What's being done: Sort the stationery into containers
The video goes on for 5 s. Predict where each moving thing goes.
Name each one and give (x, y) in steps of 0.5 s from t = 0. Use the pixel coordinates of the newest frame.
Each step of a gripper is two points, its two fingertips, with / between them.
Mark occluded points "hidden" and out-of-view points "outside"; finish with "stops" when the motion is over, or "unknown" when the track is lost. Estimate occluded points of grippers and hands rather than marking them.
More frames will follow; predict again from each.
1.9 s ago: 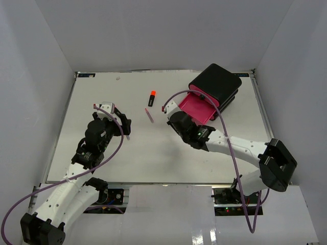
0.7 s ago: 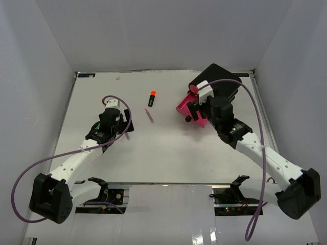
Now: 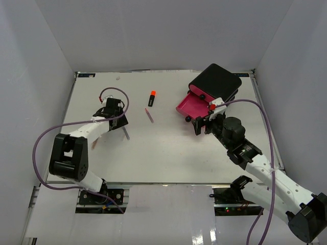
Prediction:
purple pen: (125, 132) (125, 132) (128, 132) (150, 124) (167, 120) (171, 121) (171, 121) hidden hidden (194, 112) (190, 111)
robot's left gripper: (112, 127)/(123, 123) (119, 126)/(127, 123) (125, 125)/(126, 125) (151, 108)/(153, 107) (168, 113)/(169, 113) (171, 112)/(172, 112) (168, 113)/(174, 114) (135, 109)/(150, 108) (104, 133)/(119, 127) (94, 140)/(109, 131) (88, 148)/(101, 138)
robot's right gripper: (192, 119)/(207, 112) (191, 120)/(206, 113) (191, 121)/(206, 113) (180, 128)/(192, 117) (167, 128)/(176, 121) (167, 125)/(171, 123) (169, 124)/(170, 124) (189, 113)/(190, 112) (197, 109)/(202, 105) (193, 107)/(204, 99) (192, 111)/(202, 104)

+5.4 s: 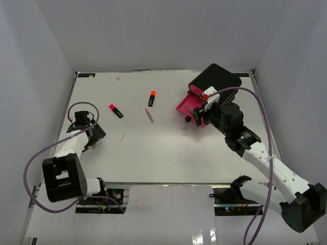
slim orange pen: (96, 140) (96, 140) (96, 140) (101, 139) (108, 139) (114, 136) (127, 119) (140, 114) (143, 116) (144, 115) (162, 114)
robot's left gripper: (88, 147)/(101, 137) (91, 143)/(104, 135) (93, 144)/(105, 136) (99, 140)/(108, 136) (107, 134)/(110, 133) (110, 134)/(111, 134) (126, 111)/(127, 111) (141, 108)/(141, 108) (143, 110)/(144, 110) (143, 110)/(144, 110) (137, 111)/(146, 112)
robot's right gripper: (191, 111)/(201, 104) (191, 111)/(201, 104) (191, 111)/(201, 103) (191, 112)/(201, 104) (191, 111)/(201, 104) (186, 115)/(196, 107) (171, 123)/(179, 115) (148, 124)/(155, 117) (140, 121)/(146, 116) (141, 120)/(142, 119) (156, 118)/(157, 117)

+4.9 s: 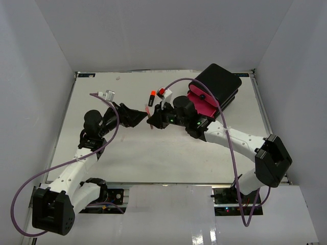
slim orange pen: (149, 116) (180, 110) hidden (194, 114) hidden hidden hidden hidden (194, 115) stops
slim pink pen: (149, 115) (149, 115) (149, 115) (149, 115) (149, 115) hidden hidden hidden (170, 135) (173, 135) (174, 136)
robot's left gripper: (139, 111)/(147, 113) (125, 111)/(138, 109) (121, 115)/(134, 111) (116, 116)/(130, 112) (108, 118)/(124, 114) (108, 118)/(124, 114) (109, 119)/(124, 114) (109, 119)/(124, 114) (114, 128)/(127, 123) (120, 140)/(129, 135) (123, 143)/(128, 138)
robot's right gripper: (148, 120)/(149, 119) (194, 108)/(196, 107) (198, 107)/(205, 102) (173, 107)/(187, 97) (153, 116)/(164, 109) (148, 117)/(157, 112) (148, 120)/(155, 116) (151, 118)/(152, 117) (167, 132)/(168, 131) (176, 138)/(177, 137) (177, 141)/(178, 140)

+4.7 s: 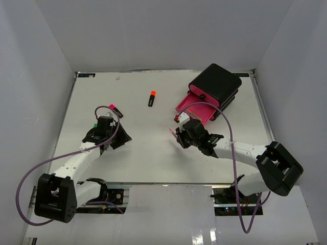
robot's left gripper: (123, 142)/(130, 138) (123, 144)/(128, 139) (123, 144)/(127, 137) (121, 141)/(125, 134) (119, 137)/(124, 130) (121, 129)/(127, 124) (119, 131)/(125, 124) (120, 126)/(127, 118) (123, 129)/(129, 123) (124, 134)/(128, 129) (123, 134)/(127, 130)

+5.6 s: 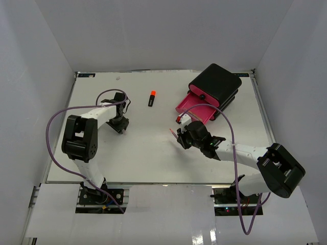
slim pink pen: (175, 135) (172, 134) (164, 132) (151, 123) (150, 120) (150, 119) stops
clear pink pen cap: (124, 132) (126, 125) (133, 106) (144, 103) (143, 104) (143, 105) (144, 106) stops
robot's left gripper: (121, 133)/(124, 129) (122, 131)/(122, 130) (130, 99)/(131, 99) (142, 99)/(143, 100) (141, 101)/(141, 101) (140, 100)/(141, 100) (142, 101)/(142, 101) stops
robot's right gripper: (178, 139)/(179, 139) (177, 140)/(178, 139) (168, 137)/(168, 136) (154, 128)/(154, 127) (153, 124)/(154, 123) stops

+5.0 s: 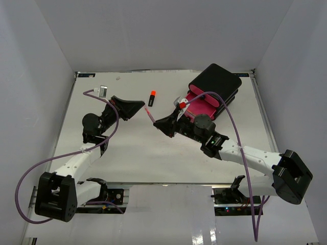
slim pink pen: (151, 117) (149, 116) (148, 113) (148, 107) (149, 102) (151, 102) (155, 105) (158, 107) (157, 102) (158, 101) (160, 101)
clear pink pen cap: (145, 107) (144, 107) (143, 103) (143, 98) (143, 94) (147, 94) (151, 96) (154, 97) (151, 91) (154, 89) (156, 89)
robot's left gripper: (143, 102)/(144, 102) (143, 103)/(144, 103) (142, 100)/(142, 100) (142, 95)/(142, 95) (142, 90)/(142, 90) (148, 90)/(148, 90) (149, 88)/(150, 89) (154, 95)/(155, 96) (155, 101)/(160, 104) (156, 107)/(159, 110) (155, 106)/(158, 111)
robot's right gripper: (154, 123)/(154, 122) (151, 120)/(152, 120) (149, 116)/(150, 116) (149, 110)/(150, 109) (149, 105)/(150, 104) (153, 104)/(154, 104) (156, 104)/(156, 103) (158, 110)/(159, 109) (160, 105)/(161, 104) (161, 104)/(161, 103) (162, 106)/(163, 105)

